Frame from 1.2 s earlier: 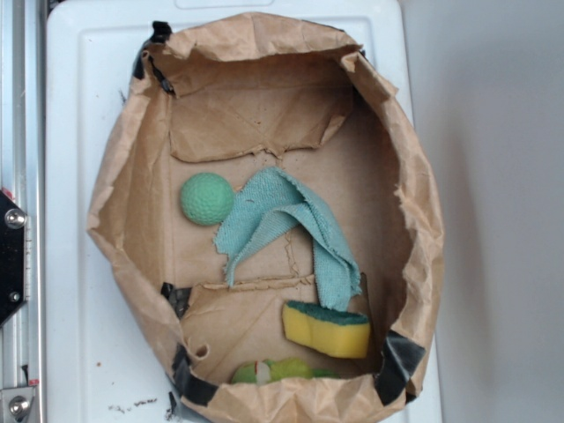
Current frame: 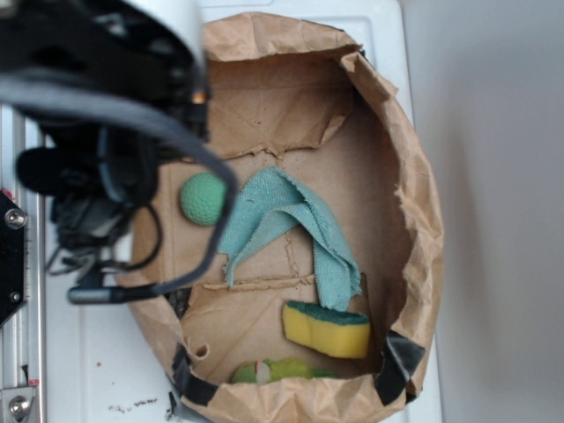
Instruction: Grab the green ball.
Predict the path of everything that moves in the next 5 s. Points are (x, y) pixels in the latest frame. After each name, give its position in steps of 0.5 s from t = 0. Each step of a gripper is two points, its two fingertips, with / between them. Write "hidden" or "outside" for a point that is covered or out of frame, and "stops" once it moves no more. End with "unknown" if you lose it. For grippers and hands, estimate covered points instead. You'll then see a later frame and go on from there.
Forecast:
robot's right gripper: (185, 102)/(173, 224) (305, 130)/(265, 226) (334, 177)/(293, 257) (375, 174)/(337, 245) (359, 176)/(321, 245) (338, 185)/(288, 263) (285, 156)/(237, 231) (284, 156)/(237, 231) (249, 171)/(203, 243) (250, 178)/(207, 248) (285, 174)/(246, 243)

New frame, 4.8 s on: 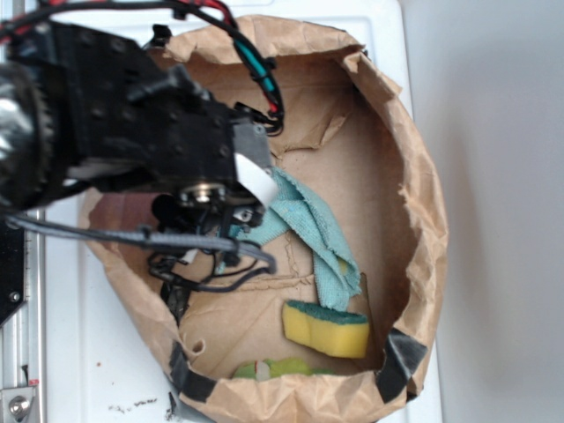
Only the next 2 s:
robot's right gripper: (273, 176)/(232, 246) (292, 175)/(256, 241) (288, 188)/(267, 226) (291, 180)/(278, 214) (309, 176)/(299, 211)

